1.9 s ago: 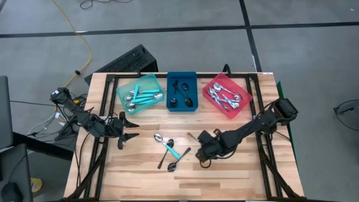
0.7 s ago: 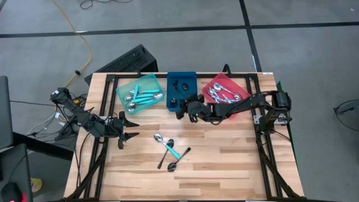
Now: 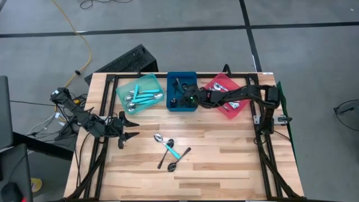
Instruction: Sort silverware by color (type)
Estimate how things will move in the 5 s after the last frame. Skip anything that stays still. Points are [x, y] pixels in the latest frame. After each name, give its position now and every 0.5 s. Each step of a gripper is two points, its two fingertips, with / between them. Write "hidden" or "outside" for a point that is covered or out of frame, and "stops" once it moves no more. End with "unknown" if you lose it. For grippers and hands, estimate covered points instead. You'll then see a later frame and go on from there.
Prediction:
robot's right gripper: [183, 94]/[183, 94] [186, 92]/[186, 92] [189, 92]/[190, 92] [187, 96]/[187, 96] [187, 96]/[187, 96] [187, 97]/[188, 97] [187, 97]/[188, 97] [186, 97]/[188, 96] [183, 96]/[186, 94] [179, 96]/[182, 94] [169, 117]/[171, 113]

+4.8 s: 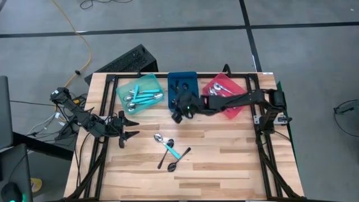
robot's right gripper: [173, 106]/[176, 103] [162, 133]/[164, 129] [159, 143]/[160, 139] [162, 146]/[163, 142] [163, 144]/[164, 142] [163, 142]/[164, 141] [163, 142]/[163, 141] [162, 140]/[162, 140] [161, 139]/[161, 139] [159, 139]/[160, 138] [160, 142]/[161, 139]

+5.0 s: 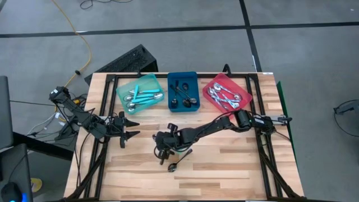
teal-handled spoon: [168, 144] [168, 145] [167, 145] [167, 145] [165, 143] [160, 138] [157, 127] [153, 116] [146, 106] [141, 94] [141, 86]
robot's right gripper: [160, 142]/[161, 139] [163, 144]/[165, 139] [165, 142]/[165, 141] [164, 141]/[165, 140] [162, 140]/[162, 139] [157, 136]/[157, 135] [154, 125]/[154, 123] [150, 114]/[151, 113] [142, 104]/[143, 103] [137, 91]/[137, 90] [136, 84]/[137, 83]

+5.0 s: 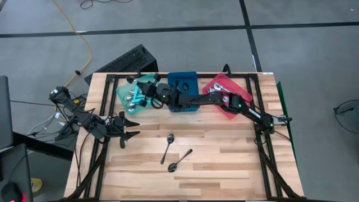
teal-handled spoon: [141, 86] [142, 87] [143, 86] [145, 87] [146, 88] [149, 91] stops
robot's right gripper: [136, 84]/[137, 83] [137, 83]/[138, 82] [139, 82]/[139, 81] [141, 85]/[142, 84] [142, 87]/[143, 85] [142, 87]/[144, 84] [138, 85]/[140, 81] [150, 98]/[150, 92] [193, 127]/[192, 121] [203, 163]/[202, 157] [188, 176]/[186, 170]

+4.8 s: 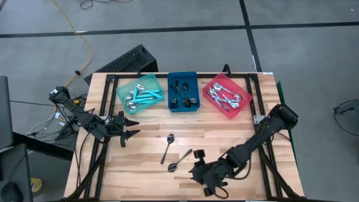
black spoon: [178, 162] [178, 162] [178, 162] [178, 162] [178, 162] [178, 161] [178, 159] [180, 159] [182, 160] [184, 160] [185, 147]
robot's right gripper: [191, 177]/[189, 171] [186, 172]/[184, 167] [182, 172]/[179, 165] [182, 168]/[178, 162] [179, 164]/[176, 158] [180, 163]/[178, 158] [179, 161]/[179, 160] [178, 161]/[178, 160] [180, 161]/[180, 160] [181, 161]/[181, 161] [183, 151]/[183, 150]

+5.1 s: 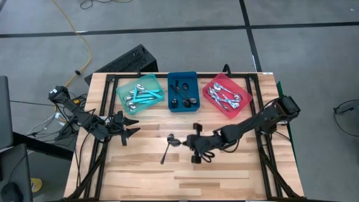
black spoon: [186, 144] [188, 126] [190, 108] [191, 93] [183, 88] [186, 88] [185, 91] [187, 91] [186, 90] [185, 91] [183, 91]
robot's right gripper: [183, 147]/[183, 146] [188, 124]/[188, 123] [189, 103]/[190, 103] [189, 89]/[190, 89] [181, 86]/[181, 86] [183, 87]/[184, 87] [180, 91]/[181, 90] [183, 89]/[183, 89] [183, 90]/[183, 90] stops

